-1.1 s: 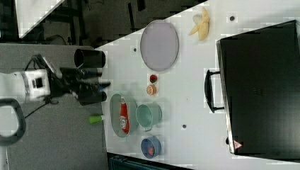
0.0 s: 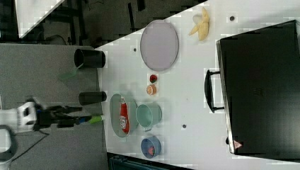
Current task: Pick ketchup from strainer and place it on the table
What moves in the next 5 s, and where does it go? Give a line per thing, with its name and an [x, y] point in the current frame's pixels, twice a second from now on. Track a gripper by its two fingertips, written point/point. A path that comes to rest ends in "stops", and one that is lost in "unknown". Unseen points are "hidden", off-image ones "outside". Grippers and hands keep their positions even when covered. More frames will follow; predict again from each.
red ketchup bottle: [124, 116] [124, 116] [124, 116] [124, 116] [123, 116] [119, 117] [114, 117] [95, 106] [122, 96] [155, 93] [180, 91]
black two-finger gripper: [82, 109]/[91, 118] [90, 113]/[97, 118] [102, 117]/[107, 117] [117, 118]/[121, 118] [123, 120]/[127, 121] [120, 121]/[124, 122] [114, 121]/[119, 123] [97, 111]/[102, 112] [125, 103]/[130, 103] [157, 100]/[162, 100] [181, 98]/[187, 99]

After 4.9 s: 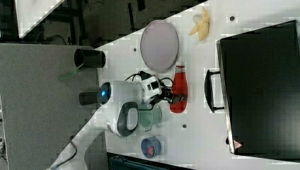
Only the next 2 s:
red ketchup bottle: [179, 90] [182, 95] stops
black two-finger gripper: [181, 97]/[187, 98] [181, 101]/[190, 103] [154, 94]/[165, 100] [116, 83]/[130, 93] [90, 76]/[105, 89]

